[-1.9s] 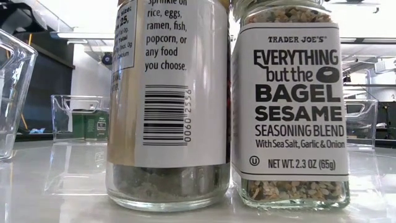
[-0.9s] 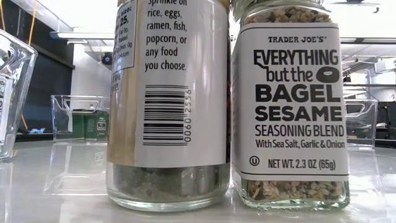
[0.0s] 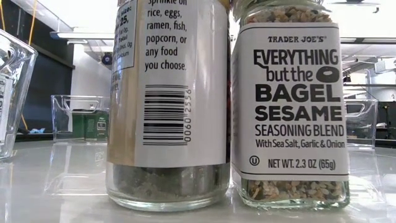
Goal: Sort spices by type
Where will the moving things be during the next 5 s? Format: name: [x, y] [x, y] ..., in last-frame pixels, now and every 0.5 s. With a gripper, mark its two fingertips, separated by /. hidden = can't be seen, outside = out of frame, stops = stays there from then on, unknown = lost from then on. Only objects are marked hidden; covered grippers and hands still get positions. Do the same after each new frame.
Everything but the Bagel seasoning jar: [2, 105] [2, 105] [2, 105] [2, 105] [2, 105] [2, 105] [2, 105] [2, 105] [2, 105] [6, 104] [11, 102]
clear plastic bin: [11, 94] [11, 94] [11, 94] [11, 94] [11, 94] [11, 94] [11, 94] [11, 94] [11, 94] [15, 93] [19, 92]
robot's left gripper: outside outside outside [161, 42]/[160, 26] [179, 61]/[166, 50] [182, 107]/[168, 105] [173, 80]/[166, 75] outside outside outside outside
robot's right gripper: outside [237, 55]/[237, 55] [165, 68]/[165, 68] [225, 28]/[225, 28] [245, 2]/[245, 2] [245, 1]/[245, 1] [247, 3]/[247, 3] [242, 20]/[242, 20] stops

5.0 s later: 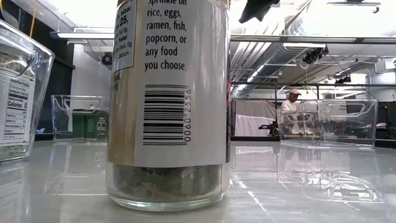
robot's left gripper: outside outside outside outside outside [142, 5]/[142, 5] [170, 5]/[170, 5] stops
robot's right gripper: [242, 21]/[242, 21] [242, 21]/[242, 21] [242, 21]/[242, 21] [242, 21]/[242, 21] [240, 21]/[240, 21] outside outside outside outside outside outside

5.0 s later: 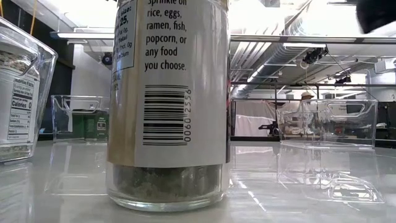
Everything but the Bagel seasoning jar: hidden [254, 119] hidden hidden hidden hidden hidden hidden [28, 9] hidden hidden
robot's left gripper: [169, 7]/[169, 7] outside outside [173, 22]/[175, 11] [188, 57]/[201, 41] [188, 89]/[204, 77] [183, 106]/[197, 99] [183, 73]/[188, 69] outside outside outside
robot's right gripper: outside [257, 91]/[257, 91] [189, 70]/[189, 70] [250, 26]/[250, 26] [292, 27]/[292, 27] [296, 33]/[296, 33] [292, 36]/[292, 36] [291, 37]/[291, 37] [285, 50]/[285, 50] [280, 48]/[280, 48] [281, 48]/[281, 48]

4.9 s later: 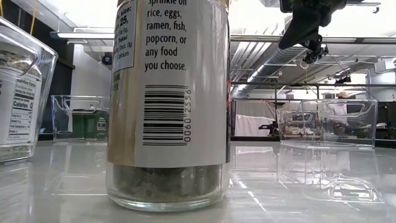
robot's right gripper: [281, 48]/[281, 48] [281, 48]/[281, 48] [281, 48]/[281, 48] [281, 48]/[281, 48] [281, 48]/[281, 48] [281, 48]/[281, 48] [281, 48]/[281, 48] [281, 48]/[281, 48] [227, 39]/[227, 39] [197, 82]/[206, 87] [194, 99]/[211, 104]

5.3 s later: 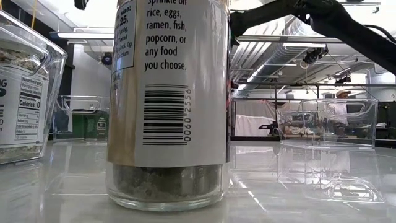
furikake jar with tan and white label: hidden hidden hidden [224, 92] [299, 79] [316, 101] [313, 119] [311, 121] stops
robot's right gripper: [201, 103]/[217, 106] [197, 114]/[214, 118] [200, 115]/[214, 118] [219, 88]/[229, 90] [292, 78]/[306, 77] [304, 101]/[322, 99] [302, 115]/[319, 113] [299, 116]/[319, 114] [301, 112]/[321, 110] [297, 101]/[317, 101] [289, 102]/[295, 102]

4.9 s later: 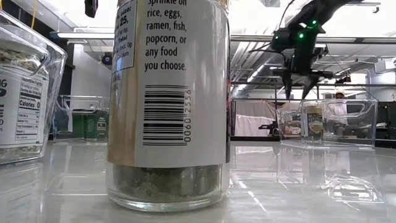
robot's right gripper: [288, 99]/[301, 100] [294, 109]/[295, 109] [304, 111]/[304, 111] [304, 105]/[304, 105] [245, 46]/[245, 46] outside outside outside outside [377, 21]/[363, 40] [286, 67]/[298, 66]

